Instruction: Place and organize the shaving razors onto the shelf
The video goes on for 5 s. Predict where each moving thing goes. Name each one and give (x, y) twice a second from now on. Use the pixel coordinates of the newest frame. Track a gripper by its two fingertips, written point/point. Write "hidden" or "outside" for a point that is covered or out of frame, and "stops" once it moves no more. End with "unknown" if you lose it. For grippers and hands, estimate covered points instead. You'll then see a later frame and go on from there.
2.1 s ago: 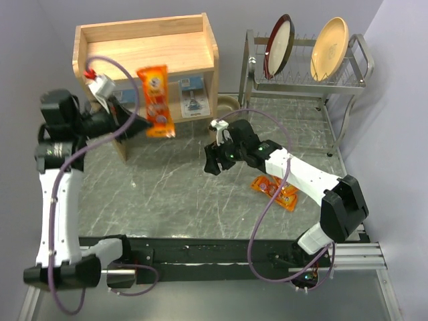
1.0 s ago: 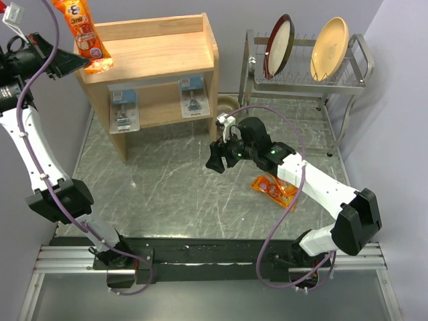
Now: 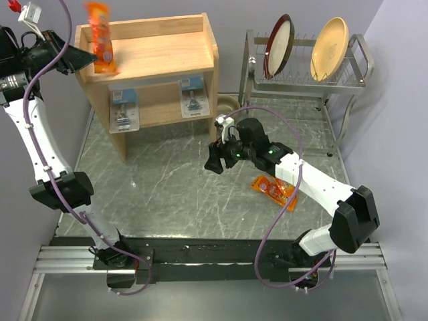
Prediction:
orange razor pack: (102, 39) (110, 54) (108, 55) (108, 55) (107, 55) (100, 55) (99, 54) stops
robot's left gripper: (95, 56)/(97, 56) (81, 50)/(94, 51) (134, 36)/(142, 36) (158, 37)/(158, 37) (135, 49)/(135, 49) (120, 54)/(120, 54) (119, 45)/(119, 45) (115, 44)/(115, 44) (155, 50)/(180, 56) (179, 126)/(195, 141) (185, 130)/(198, 145)
robot's right gripper: (205, 166)/(216, 156) (205, 167)/(216, 157) (205, 166)/(216, 156) (208, 165)/(220, 155) (210, 163)/(223, 154) (209, 164)/(221, 156) (209, 164)/(222, 156) (209, 164)/(222, 156) (252, 175)/(267, 160) (275, 192)/(290, 180) (279, 188)/(290, 181)

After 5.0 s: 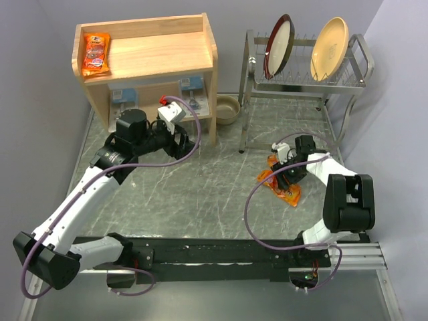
orange razor pack: (282, 175) (284, 171) (285, 171) (280, 172) (275, 174) (269, 176) (269, 177) (269, 176) (269, 176) (268, 177) (255, 175)
orange razor pack: (279, 188) (280, 186) (281, 186) (281, 188) (281, 191) (281, 194) (281, 195) (281, 195) (281, 195) (283, 195) (285, 196)
robot's left gripper: (185, 130)/(198, 145) (183, 137)/(196, 152) (177, 133)/(192, 148) (176, 133)/(190, 147) (173, 138)/(187, 152) (167, 144)/(182, 156) (230, 162)/(240, 168) (248, 168)/(258, 170) (255, 180)/(261, 181) (260, 185)/(264, 186) (252, 188)/(252, 188)
robot's right gripper: (280, 188)/(290, 180) (282, 177)/(290, 167) (280, 179)/(290, 168) (283, 177)/(290, 168) (269, 179)/(270, 172) (232, 176)/(231, 167) (259, 162)/(271, 149) (268, 162)/(283, 154) (274, 160)/(289, 153) (273, 158)/(288, 152) (272, 155)/(287, 149)

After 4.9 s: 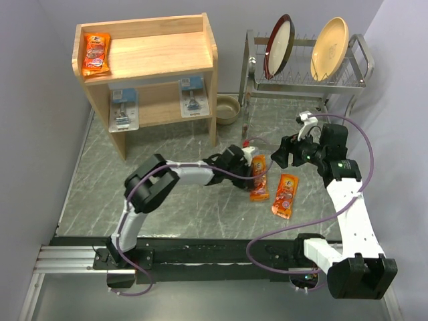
orange razor pack: (259, 178) (224, 147) (185, 84) (157, 47) (145, 41) (132, 41) (134, 43) stops
robot's left gripper: (254, 188)/(254, 188) (219, 163)/(219, 163) (182, 100)/(182, 100) (148, 53)/(148, 53) (140, 58)/(140, 58) (130, 60)/(138, 65) (120, 50)/(140, 61) (113, 27)/(138, 42) (143, 51)/(155, 61) (146, 56)/(154, 63) (153, 63)/(155, 64)
robot's right gripper: (272, 155)/(287, 149) (270, 150)/(285, 147) (269, 146)/(283, 143) (267, 156)/(280, 154) (266, 155)/(280, 153) (265, 154)/(279, 153) (265, 154)/(279, 153) (264, 154)/(278, 153) (264, 159)/(277, 158) stops

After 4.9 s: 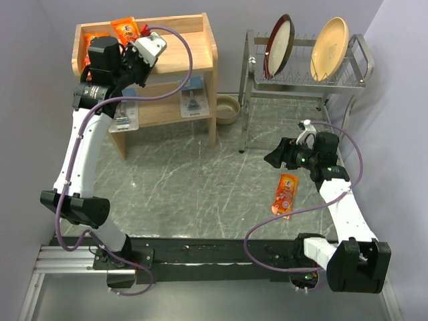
orange razor pack: (132, 44) (131, 48) (134, 51) (150, 54) (151, 50) stops
orange razor pack: (285, 196) (285, 196) (285, 196) (285, 196) (285, 196) (285, 196) (285, 196) (284, 193) (275, 169) (251, 96) (215, 62)
robot's left gripper: (151, 61)/(155, 65) (155, 71)/(155, 71) (157, 78)/(157, 78) (163, 65)/(163, 65) (155, 49)/(170, 74) (169, 79)/(188, 111) (205, 160)/(214, 186) (207, 159)/(215, 185) (201, 152)/(212, 177) (189, 148)/(202, 171) (180, 143)/(195, 164)
robot's right gripper: (265, 157)/(279, 157) (266, 158)/(279, 159) (265, 159)/(279, 160) (267, 158)/(280, 159) (268, 159)/(281, 160) (280, 164)/(297, 162) (284, 183)/(301, 182) (278, 193)/(291, 195) (275, 180)/(280, 180) (244, 95)/(249, 92) (202, 59)/(207, 56)

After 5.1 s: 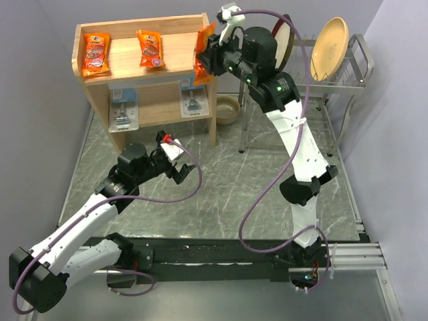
orange razor pack: (204, 54) (198, 37) (199, 37) (196, 44) (191, 51) (186, 52) (188, 51) (192, 51) (192, 50) (192, 42) (193, 40)
robot's right gripper: (197, 55)/(202, 52) (185, 42)/(191, 39) (189, 40)/(192, 39) (196, 33)/(197, 33) (188, 52)/(189, 52) (181, 53)/(182, 53) (185, 45)/(195, 42) (189, 29)/(207, 22) (185, 60)/(185, 60) (184, 59)/(184, 59) (188, 60)/(188, 60)

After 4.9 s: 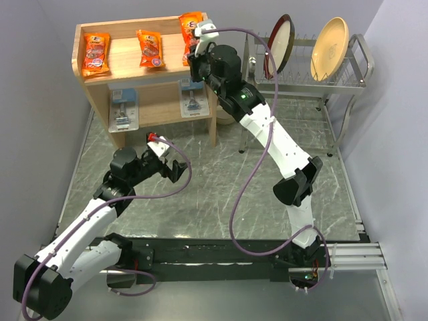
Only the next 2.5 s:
robot's left gripper: (173, 144)/(189, 162) (173, 145)/(189, 163) (168, 143)/(185, 160) (140, 133)/(163, 146) (117, 151)/(142, 155) (107, 154)/(133, 156)
robot's right gripper: (188, 59)/(188, 59) (190, 62)/(190, 62) (185, 39)/(198, 34) (219, 149)/(238, 136) (236, 164)/(258, 154) (234, 157)/(256, 147)

